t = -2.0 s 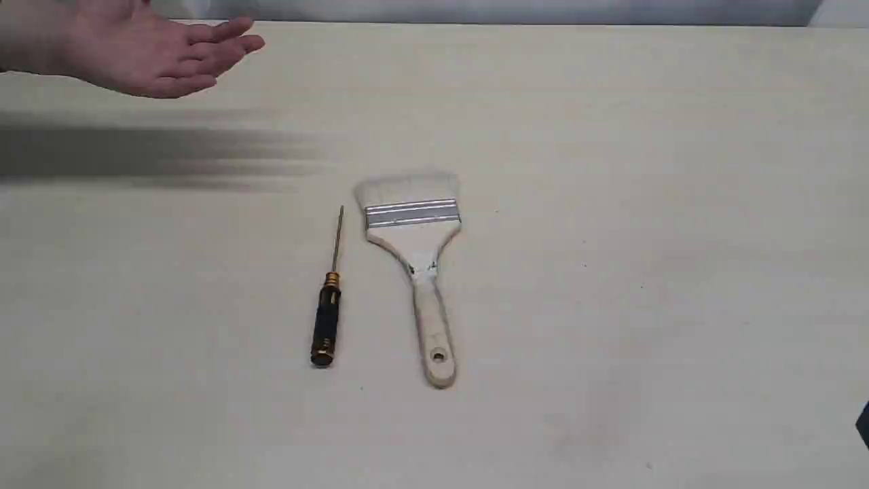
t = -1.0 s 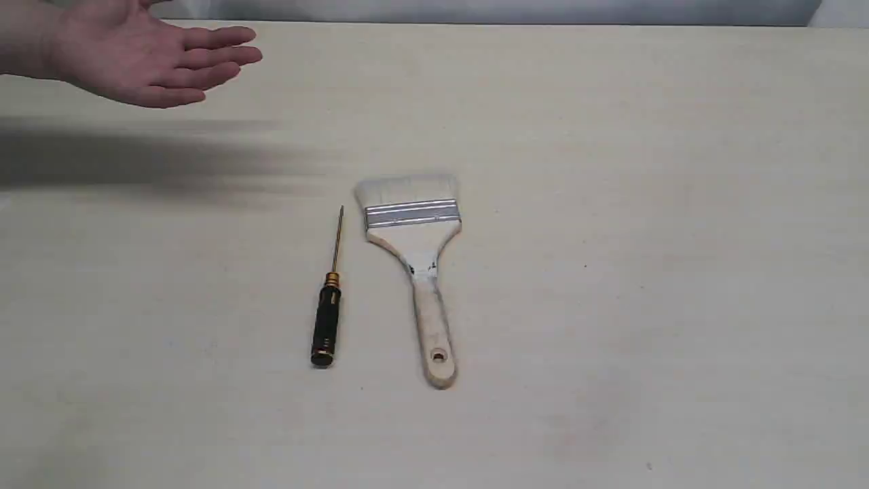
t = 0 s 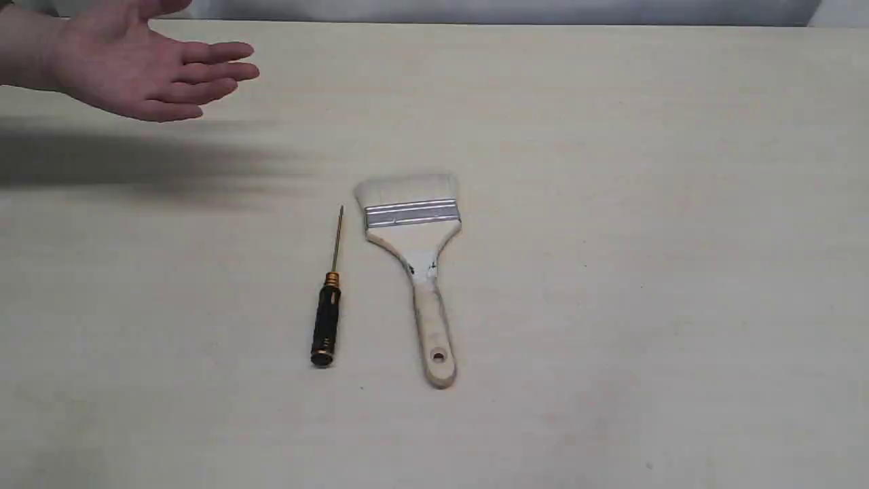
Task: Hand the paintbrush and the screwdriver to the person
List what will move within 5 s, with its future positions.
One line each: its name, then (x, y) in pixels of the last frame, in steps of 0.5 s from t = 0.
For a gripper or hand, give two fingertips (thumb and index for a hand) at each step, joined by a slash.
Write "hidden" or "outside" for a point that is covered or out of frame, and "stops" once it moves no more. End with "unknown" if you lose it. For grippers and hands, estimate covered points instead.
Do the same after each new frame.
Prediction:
wide paintbrush with wooden handle: (421, 270) (421, 270) (421, 270) (421, 270) (420, 269) (419, 261) (419, 252) (420, 249) (420, 249) (410, 248) (407, 196)
human hand: (190, 1)/(254, 49) (190, 1)/(254, 52) (190, 3)/(253, 55) (192, 5)/(255, 57) (194, 6)/(258, 59) (201, 12)/(265, 67) (216, 30)/(278, 88) (225, 44)/(287, 104) (227, 47)/(290, 105) stops
robot's right gripper: outside outside outside (390, 223)/(443, 194) (378, 306)/(440, 272) (379, 298)/(436, 275) (383, 287)/(439, 263) (394, 265)/(450, 242) (394, 265)/(444, 252) (404, 274)/(433, 264) (421, 257)/(450, 242)

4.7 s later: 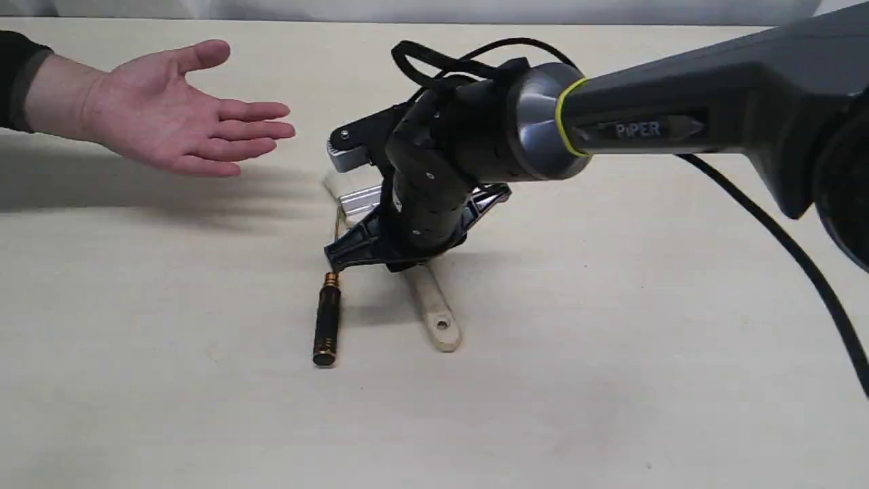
wide paintbrush with wooden handle: (403, 247) (410, 161) (293, 121) (174, 104) (174, 128) hidden hidden hidden hidden hidden hidden
black and gold screwdriver: (330, 288) (330, 288) (330, 288) (330, 288) (330, 288) (330, 288) (330, 288) (327, 293) (287, 315) (99, 155) (108, 98)
human hand: (228, 50)/(289, 110) (226, 51)/(287, 111) (218, 56)/(286, 115) (204, 65)/(283, 120) (179, 79)/(273, 126) outside outside (195, 4)/(272, 42) (241, 25)/(301, 87) (233, 67)/(294, 141) (218, 108)/(288, 189)
robot's right gripper: (403, 272)/(431, 259) (411, 184)/(444, 171) outside (159, 148)/(213, 122) (122, 5)/outside (270, 106)/(360, 78) (284, 281)/(352, 249) (297, 339)/(348, 311) (306, 363)/(327, 348) (5, 149)/(40, 125) (143, 116)/(168, 103)

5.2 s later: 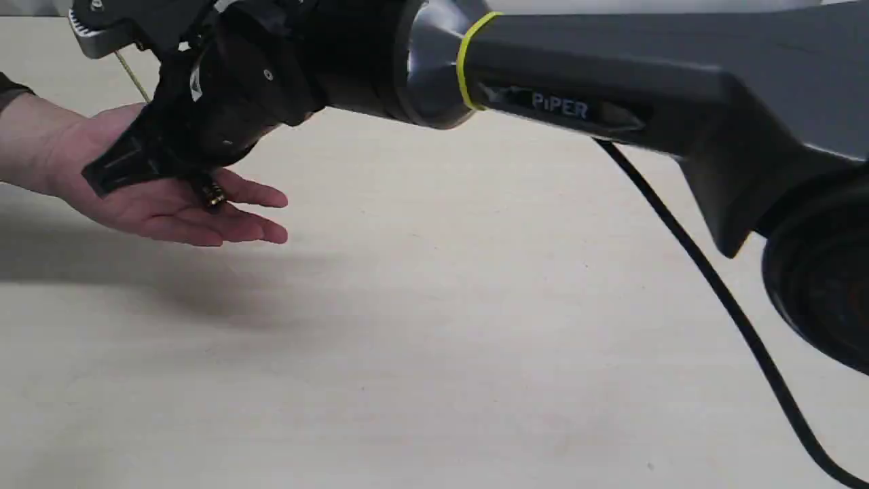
black and gold screwdriver: (171, 132) (171, 152) hidden hidden hidden hidden hidden hidden hidden hidden hidden
human hand: (210, 120)/(287, 201) (208, 149)/(273, 212) outside outside outside outside outside outside outside outside outside
robot's right gripper: (164, 163)/(188, 150) (173, 74)/(220, 46) outside (767, 90)/(775, 86) outside outside outside outside outside outside outside

